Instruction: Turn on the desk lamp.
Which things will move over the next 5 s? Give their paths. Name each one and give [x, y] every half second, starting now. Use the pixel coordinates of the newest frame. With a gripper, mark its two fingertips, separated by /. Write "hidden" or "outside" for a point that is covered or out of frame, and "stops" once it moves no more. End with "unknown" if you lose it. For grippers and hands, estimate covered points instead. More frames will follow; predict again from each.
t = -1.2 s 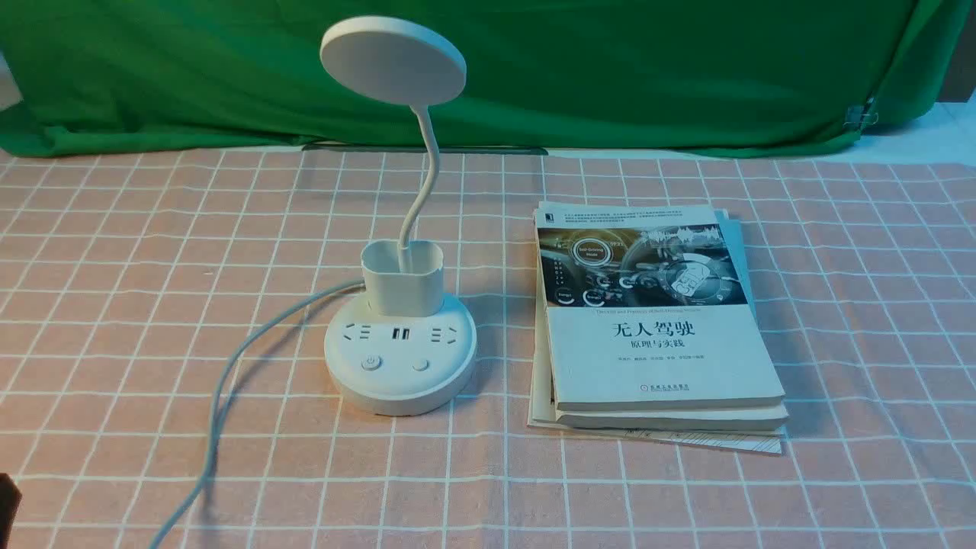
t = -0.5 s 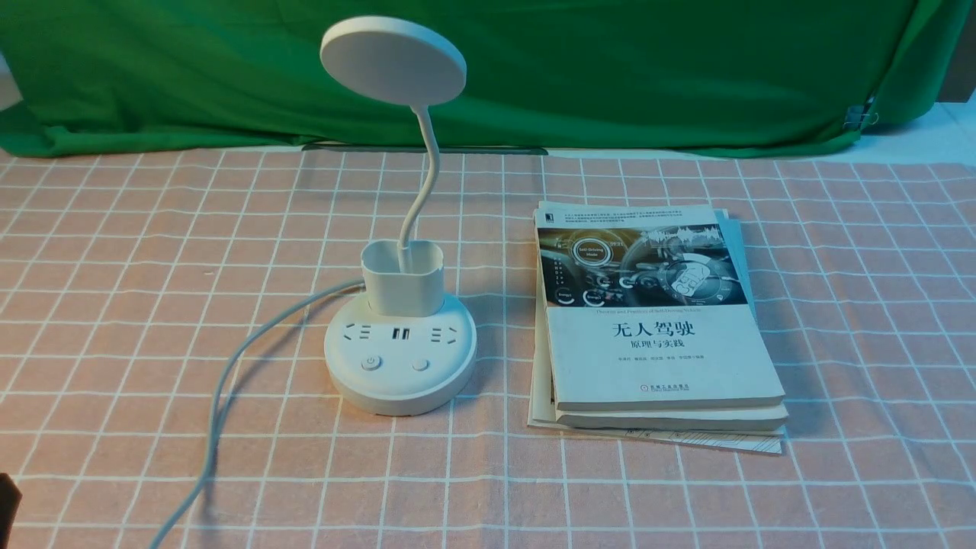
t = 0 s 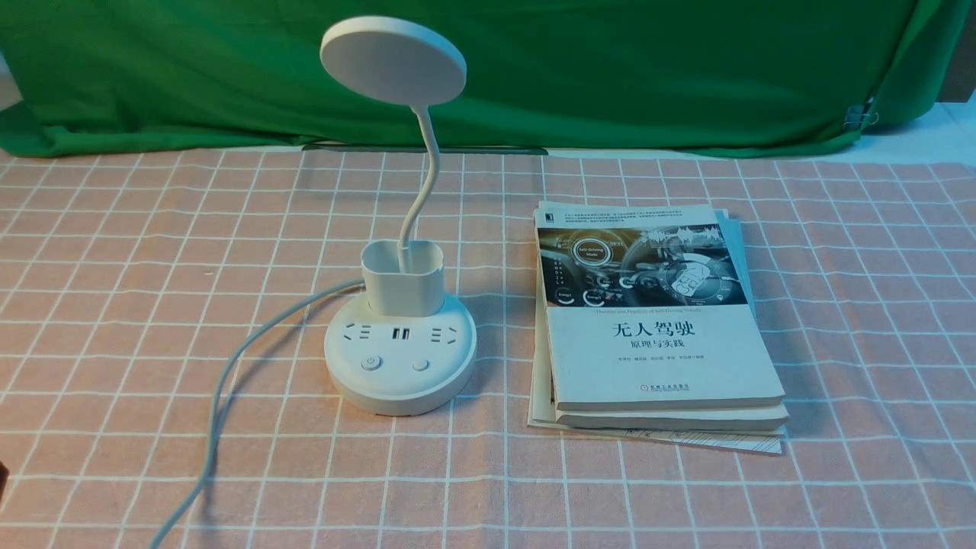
robot's left gripper: outside [3, 451]/[2, 449] outside [60, 402]/[64, 401] [226, 381]/[228, 381] [397, 351]/[400, 352] [415, 359]/[417, 360] [418, 356]/[420, 357] [427, 365]/[429, 366] [423, 365]/[425, 365] [334, 350]/[336, 351]

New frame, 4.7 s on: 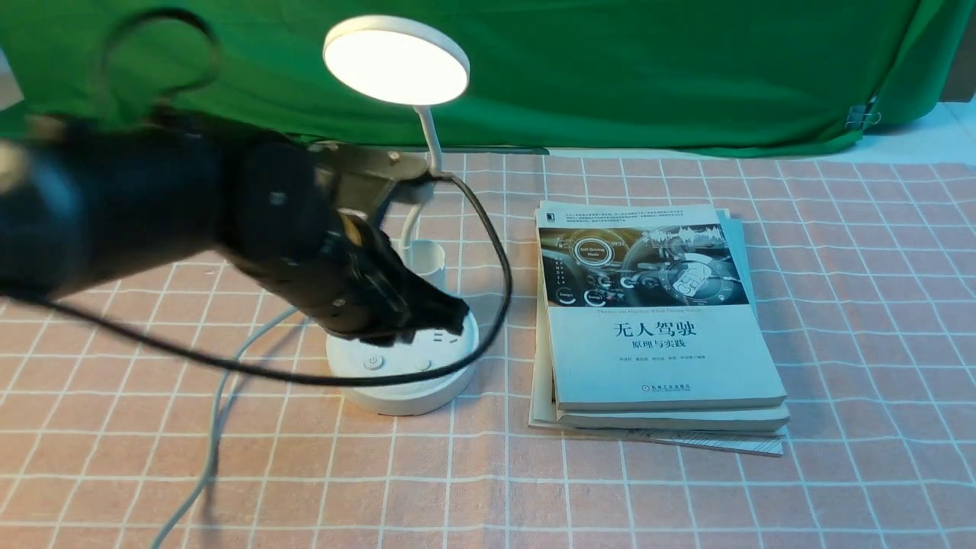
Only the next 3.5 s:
robot's left gripper: [408, 333]/[410, 334] [282, 378]/[285, 379] [195, 344]/[198, 346] [11, 391]/[15, 392] outside outside stops

